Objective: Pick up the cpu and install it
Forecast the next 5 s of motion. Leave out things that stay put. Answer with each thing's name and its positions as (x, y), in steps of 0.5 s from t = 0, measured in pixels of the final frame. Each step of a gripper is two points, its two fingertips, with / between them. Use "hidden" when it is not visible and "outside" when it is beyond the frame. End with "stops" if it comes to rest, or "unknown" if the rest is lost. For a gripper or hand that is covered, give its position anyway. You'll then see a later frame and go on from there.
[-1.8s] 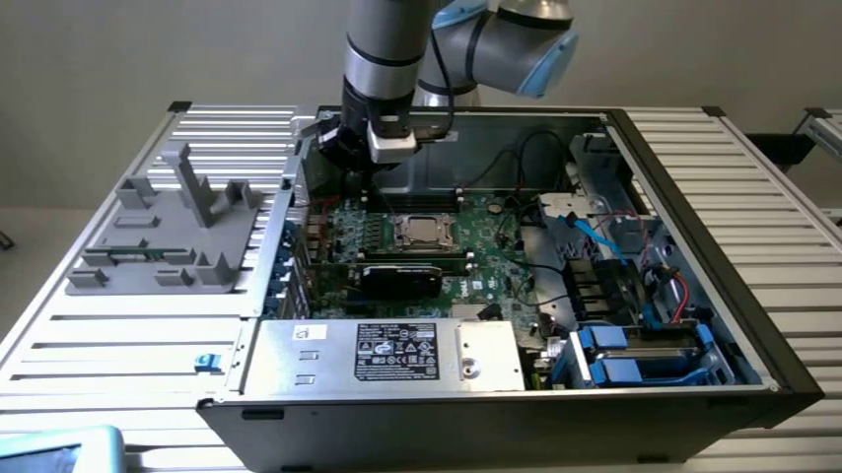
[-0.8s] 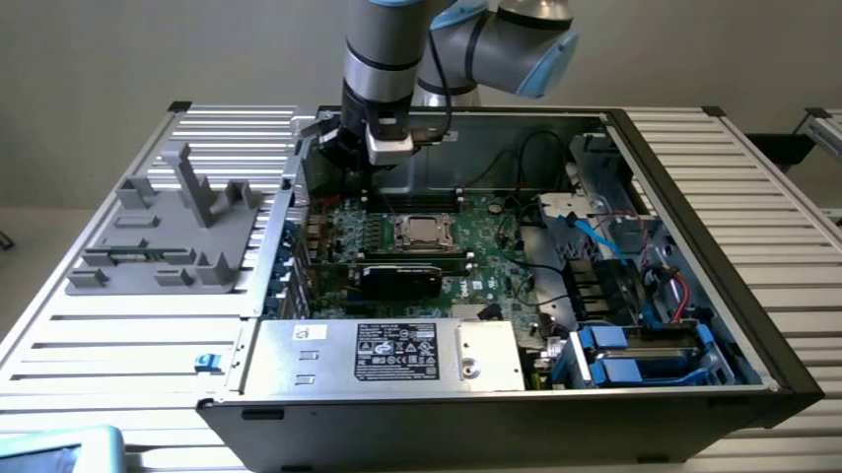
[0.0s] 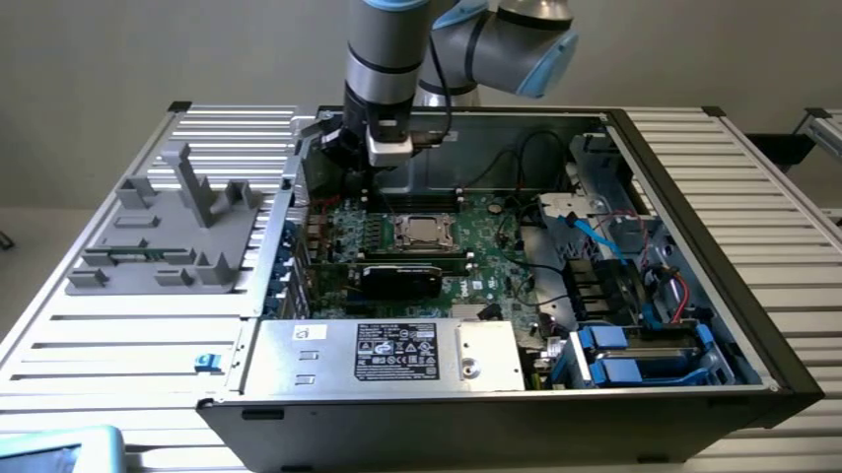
metal CPU socket load plate: (383, 221) (384, 221) (385, 220) (387, 219) (389, 218) (391, 218) (393, 218) (395, 218) (397, 218) (408, 223) (418, 228)
thin metal socket lever: (384, 200) (385, 199) (386, 198) (388, 198) (389, 197) (391, 197) (393, 196) (394, 196) (396, 196) (403, 197) (409, 199)
gripper: (365, 184)/(366, 184) (367, 183)/(369, 183) (370, 183)/(372, 183) (373, 182)/(374, 182) (375, 182)/(377, 182) (379, 182)/(380, 182) (382, 181)/(383, 181) (385, 181)/(386, 181) (388, 181)/(389, 180) stops

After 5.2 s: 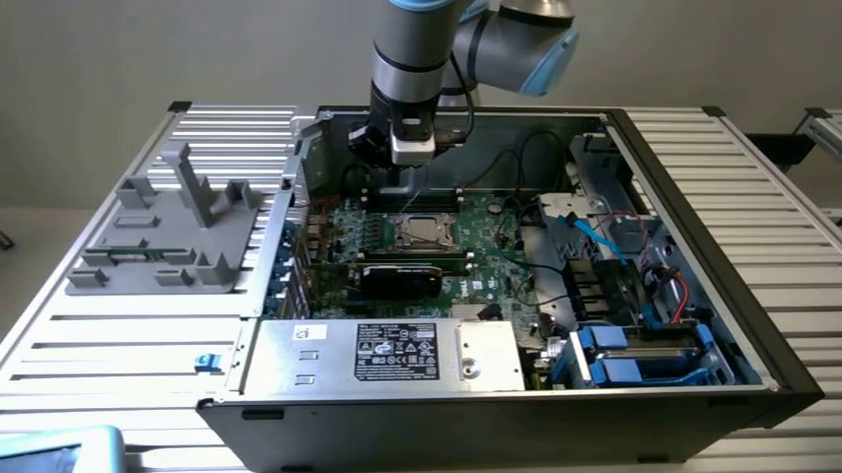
gripper: (392, 180)/(393, 180) (392, 180)/(393, 180) (392, 180)/(393, 180) (395, 180)/(396, 180) (397, 183)/(398, 183) (396, 186)/(397, 186) (393, 191)/(394, 191) (393, 193)/(395, 193) stops

